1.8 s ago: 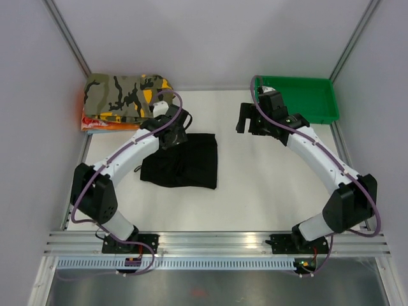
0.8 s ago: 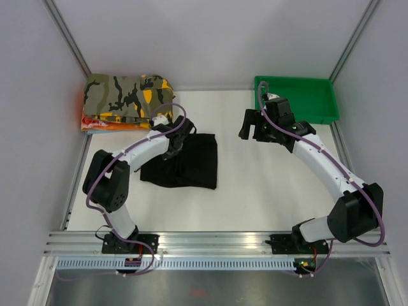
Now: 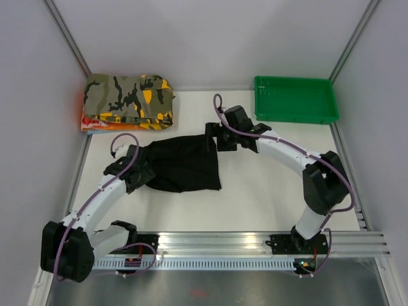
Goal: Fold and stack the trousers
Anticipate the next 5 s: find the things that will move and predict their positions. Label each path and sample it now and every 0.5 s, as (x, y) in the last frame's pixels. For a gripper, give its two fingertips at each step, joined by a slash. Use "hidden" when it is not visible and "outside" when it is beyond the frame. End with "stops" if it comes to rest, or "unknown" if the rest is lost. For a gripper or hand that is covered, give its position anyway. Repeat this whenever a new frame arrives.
robot's left gripper: (135, 186)/(150, 176) (140, 152)/(156, 143) (148, 160)/(162, 151) (155, 159)/(165, 151) (165, 151)/(165, 151) (162, 141)/(166, 129) (147, 135)/(158, 119) (154, 163)/(154, 163) (154, 172)/(154, 172) (150, 173)/(150, 173) (148, 166)/(151, 163)
robot's right gripper: (202, 150)/(217, 149) (176, 160)/(184, 159) (173, 188)/(177, 187) (175, 157)/(182, 156) (187, 172)/(191, 171) (188, 177)/(192, 177) (184, 162)/(188, 161) (175, 156)/(175, 156) (168, 150)/(170, 150) (166, 137)/(169, 135) (154, 135)/(163, 130)

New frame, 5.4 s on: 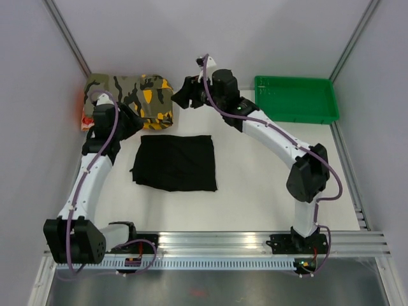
robot's left gripper: (131, 127)/(142, 120) (137, 140)/(143, 134) (143, 139)/(146, 136) (145, 137)/(145, 137) (132, 138)/(144, 126) (126, 146)/(141, 136) (133, 168)/(148, 158) (132, 168)/(146, 157) (127, 162)/(142, 153) (132, 169)/(146, 160) (139, 164)/(147, 158)
robot's right gripper: (171, 99)/(181, 96) (154, 164)/(161, 160) (149, 175)/(156, 171) (145, 184)/(151, 180) (147, 186)/(153, 182) (159, 148)/(175, 143) (200, 164)/(218, 165) (196, 163)/(211, 165) (202, 165)/(205, 165) stops

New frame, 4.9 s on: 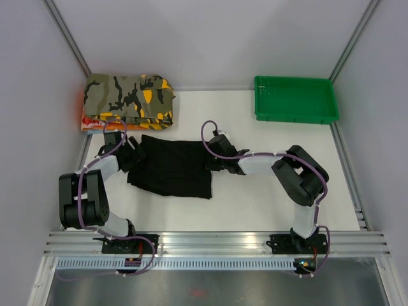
black folded trousers: (172, 168) (174, 169) (173, 167) (170, 159) (160, 141) (146, 126) (129, 112) (128, 97) (132, 87) (136, 96) (140, 99)
robot's left gripper: (136, 165)/(148, 156) (145, 163)/(145, 163) (145, 166)/(145, 166) (142, 155)/(142, 155) (133, 141)/(133, 141) (105, 100)/(105, 100) (87, 101)/(87, 101) (90, 86)/(90, 86) (97, 64)/(97, 64) (101, 99)/(111, 86) (106, 102)/(117, 90)
robot's right gripper: (203, 166)/(205, 166) (204, 167)/(205, 167) (203, 165)/(203, 165) (191, 144)/(191, 144) (192, 132)/(192, 132) (169, 94)/(169, 94) (160, 94)/(160, 94) (159, 85)/(159, 85) (166, 83)/(166, 83) (170, 99)/(183, 97) (181, 90)/(196, 87)

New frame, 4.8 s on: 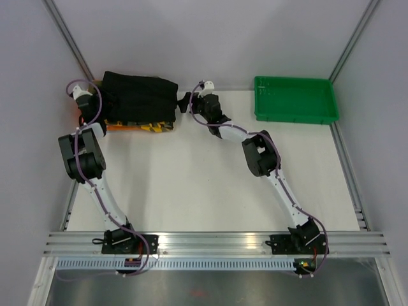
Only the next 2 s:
robot's left gripper: (105, 104)/(115, 92) (97, 93)/(109, 80) (81, 93)/(94, 78) (111, 107)/(129, 97) (125, 125)/(145, 122)
robot's right gripper: (179, 102)/(193, 99) (195, 70)/(210, 68) (200, 84)/(214, 82) (226, 82)/(245, 83) (260, 116)/(281, 119)

